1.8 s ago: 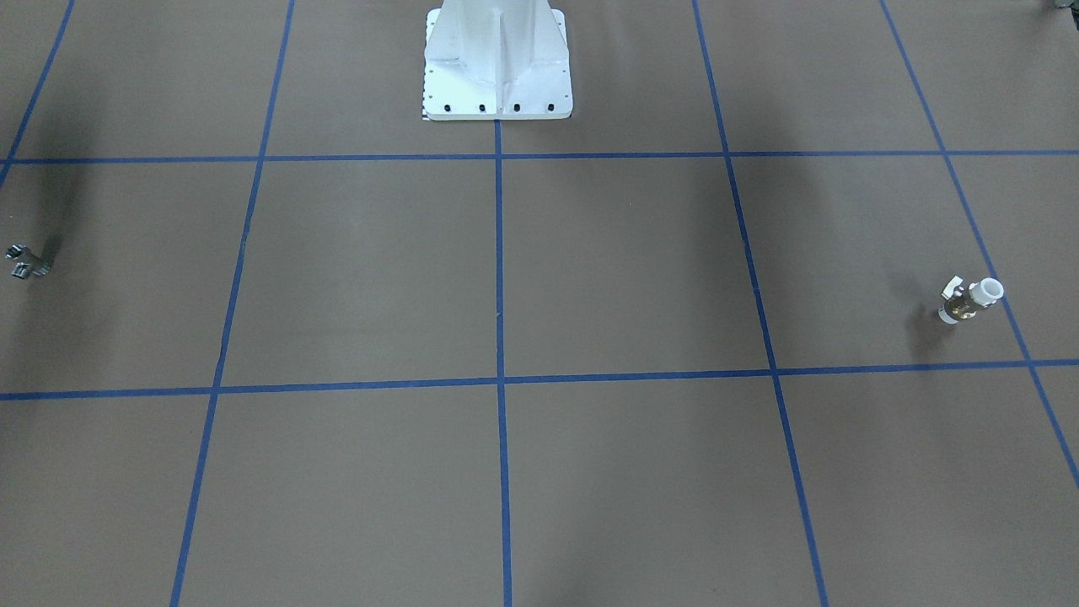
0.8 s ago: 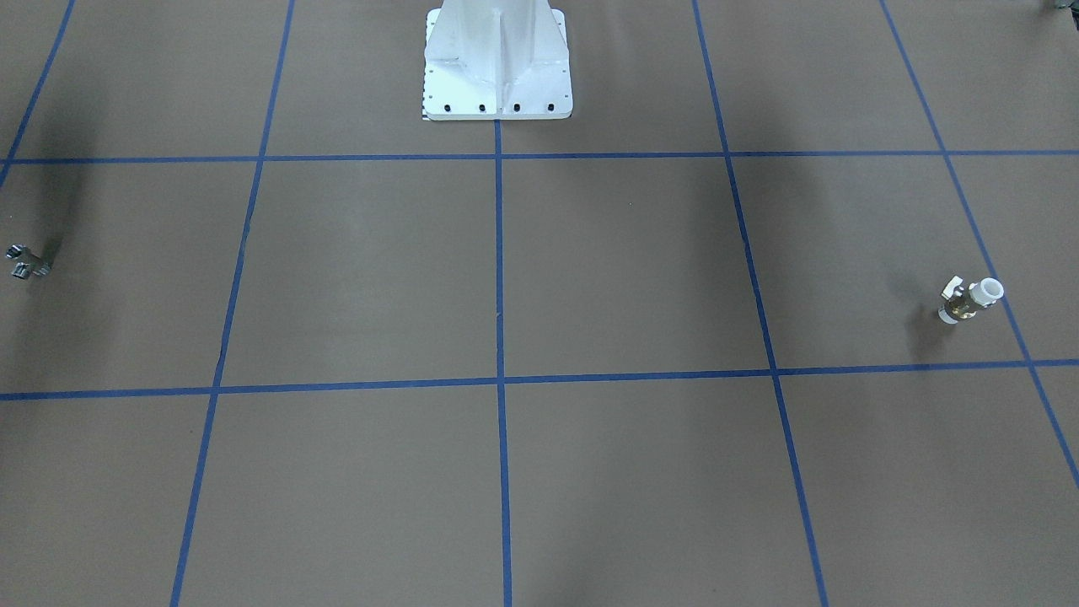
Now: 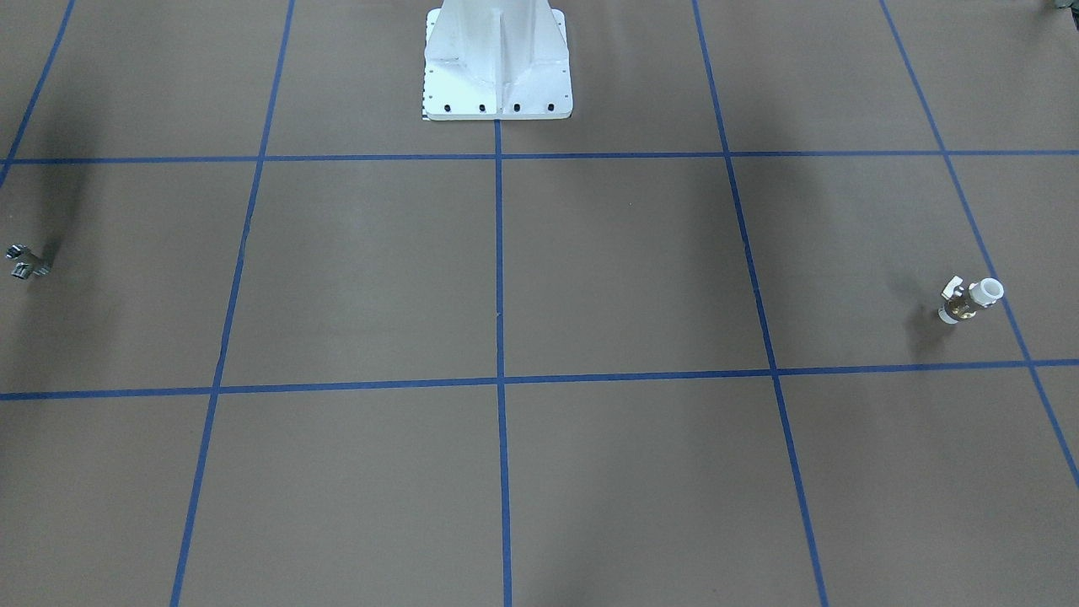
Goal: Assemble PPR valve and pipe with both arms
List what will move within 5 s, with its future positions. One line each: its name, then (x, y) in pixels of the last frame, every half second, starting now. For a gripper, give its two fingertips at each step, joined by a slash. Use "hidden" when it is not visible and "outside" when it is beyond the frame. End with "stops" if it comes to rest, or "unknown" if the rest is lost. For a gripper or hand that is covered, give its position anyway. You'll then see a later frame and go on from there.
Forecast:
robot's left gripper: outside outside outside/(1064, 191) outside/(1039, 197) (1048, 223)/(986, 215) (1019, 232)/(957, 222) (1027, 249)/(962, 239) (1032, 272)/(970, 261) (1026, 292)/(970, 282) (1020, 298)/(972, 289) (1015, 297)/(975, 290)
robot's right gripper: outside outside outside outside outside (3, 231)/outside (13, 235)/outside (16, 240)/outside stops

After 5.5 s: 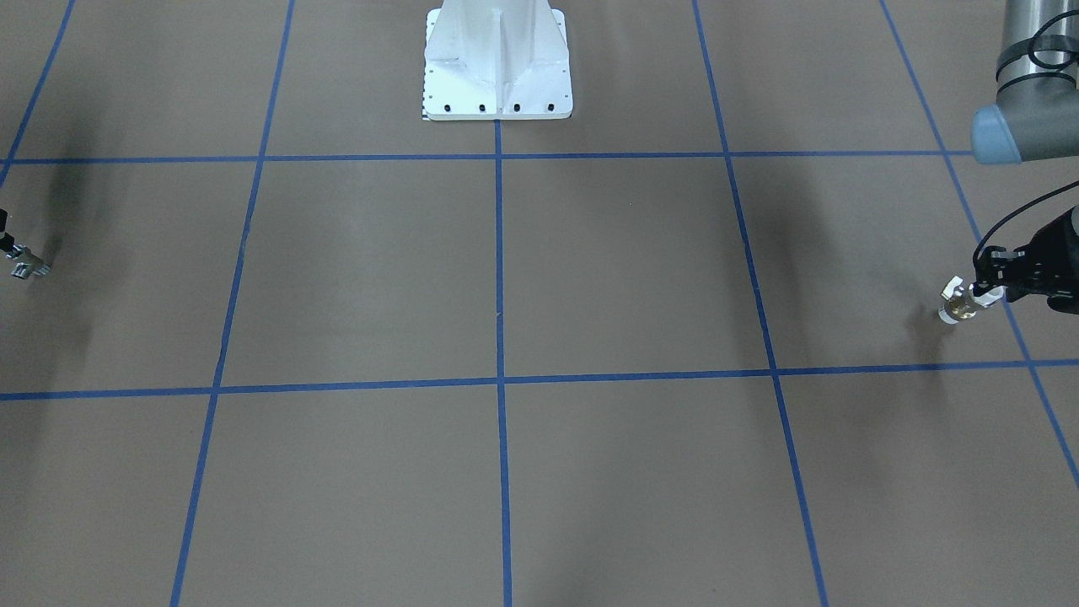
white and brass PPR valve: (969, 300) (841, 290) (713, 280) (602, 278) (532, 295) hidden hidden hidden hidden hidden hidden
robot's left gripper: (1005, 297)/(979, 292) (973, 293)/(950, 288) (819, 278)/(794, 276) (607, 266)/(582, 266) (535, 284)/(510, 285) (523, 293)/(498, 294) stops

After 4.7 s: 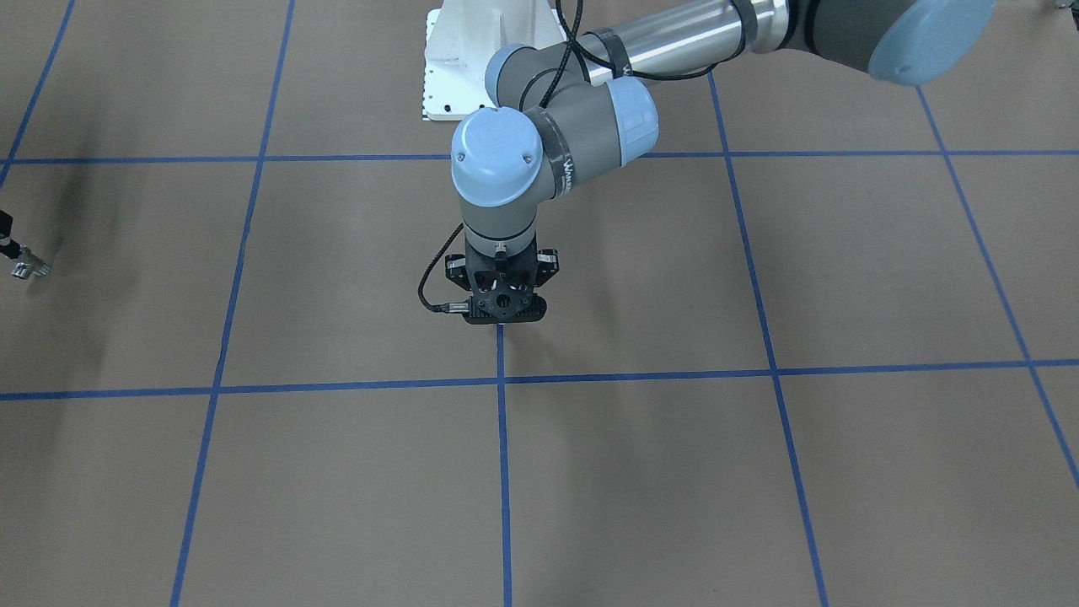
robot's left gripper: (517, 293)/(492, 295) (516, 293)/(490, 294) (526, 290)/(480, 291) (538, 270)/(473, 269) (609, 237)/(541, 232) (624, 229)/(556, 224) stops
robot's right gripper: (23, 251)/outside (23, 251)/outside (22, 251)/outside (19, 255)/outside (19, 259)/outside (47, 262)/outside (57, 265)/outside (55, 252)/outside (55, 249)/(10, 251) stops

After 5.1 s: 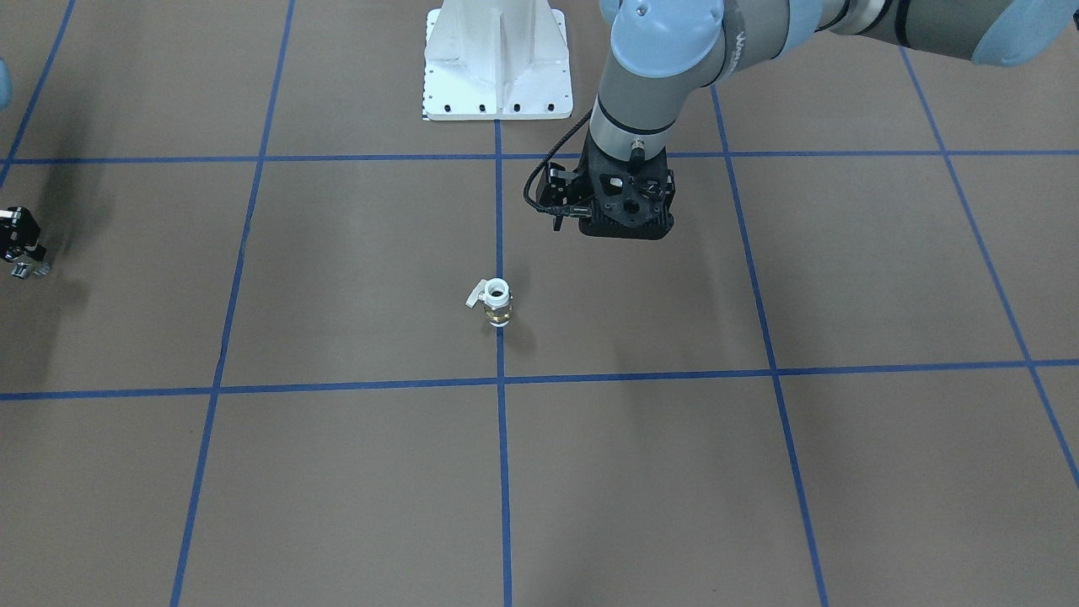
small chrome pipe fitting: (27, 263) (43, 270) (59, 277) (198, 279) (365, 276) (458, 270) (497, 272) (497, 277) (497, 279) hidden hidden
robot's left gripper: (626, 231)/(559, 227) (626, 231)/(559, 227) (658, 231)/(591, 224) (744, 241)/(676, 229) (837, 256)/(767, 242) (865, 263)/(794, 248) (863, 267)/(792, 253) stops
robot's right gripper: (48, 251)/(21, 253) (46, 252)/(29, 253) (75, 263)/(56, 263) (210, 290)/(189, 288) (408, 269)/(388, 266) (497, 271)/(477, 267) (507, 268)/(487, 264) (504, 274)/(485, 270) stops

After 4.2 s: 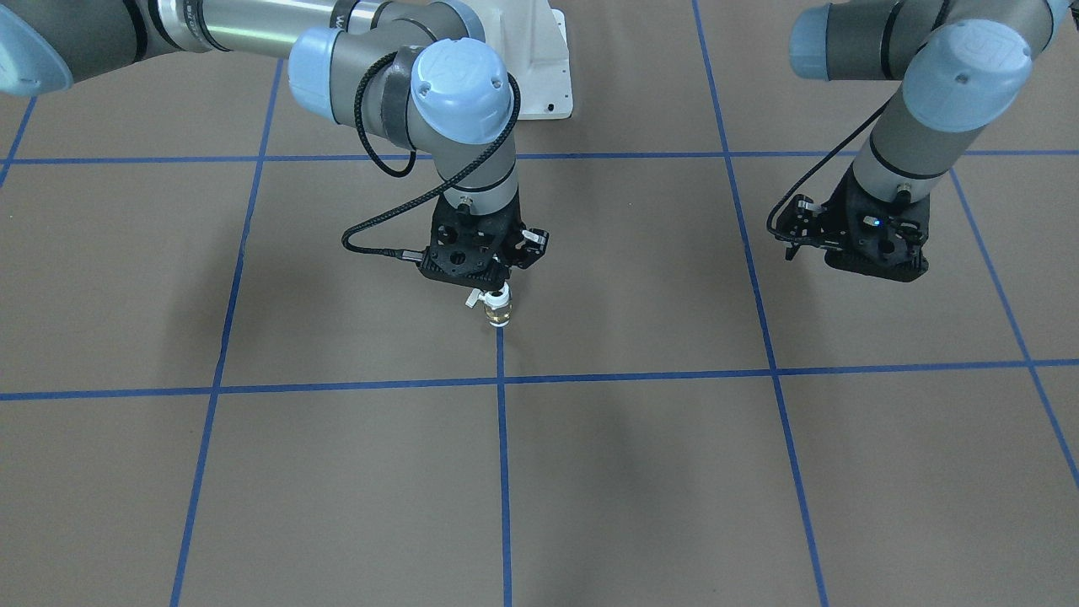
robot's left gripper: (861, 270)/(791, 256) (860, 271)/(790, 256) (860, 272)/(790, 258) (859, 273)/(789, 259) (859, 273)/(788, 259) (859, 273)/(789, 259) (859, 274)/(788, 260) (858, 275)/(788, 261) (857, 275)/(787, 261) (855, 270)/(785, 255) (899, 240)/(828, 224)
robot's right gripper: (504, 275)/(485, 271) (502, 277)/(483, 273) (503, 277)/(484, 273) (503, 279)/(484, 275) (503, 281)/(484, 277) (511, 284)/(492, 280) (506, 285)/(488, 281) (504, 286)/(484, 281) (522, 286)/(467, 274) (457, 266)/(393, 256) (287, 275)/(218, 271)

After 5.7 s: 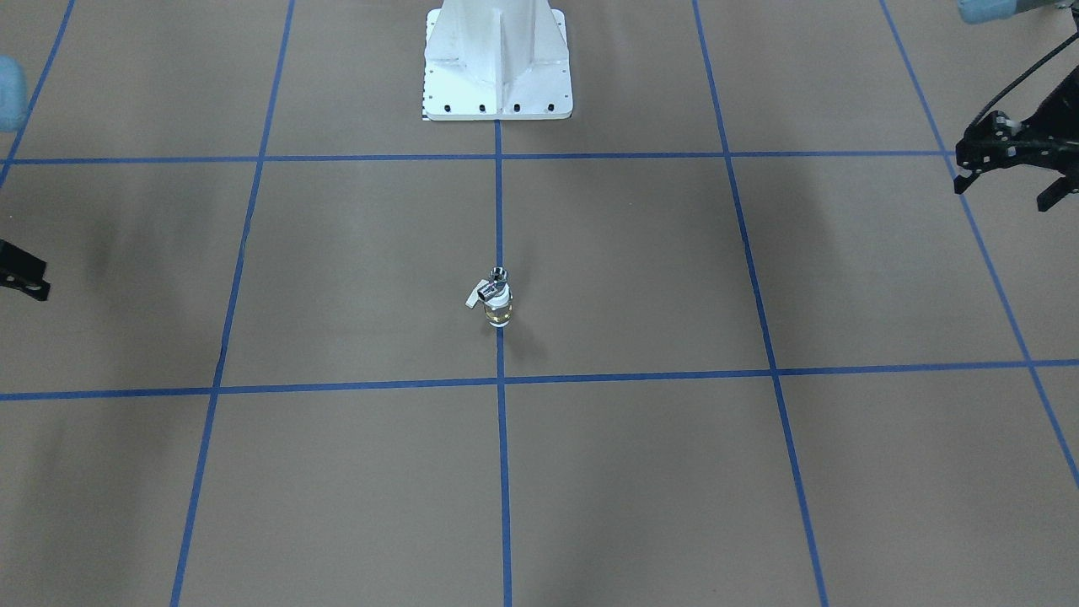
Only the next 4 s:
robot's left gripper: (1057, 207)/(979, 191) outside/(1037, 200) outside/(1048, 200) outside/(1053, 201) outside/(1059, 202) outside outside outside outside
robot's right gripper: (31, 293)/outside outside outside outside outside outside outside stops

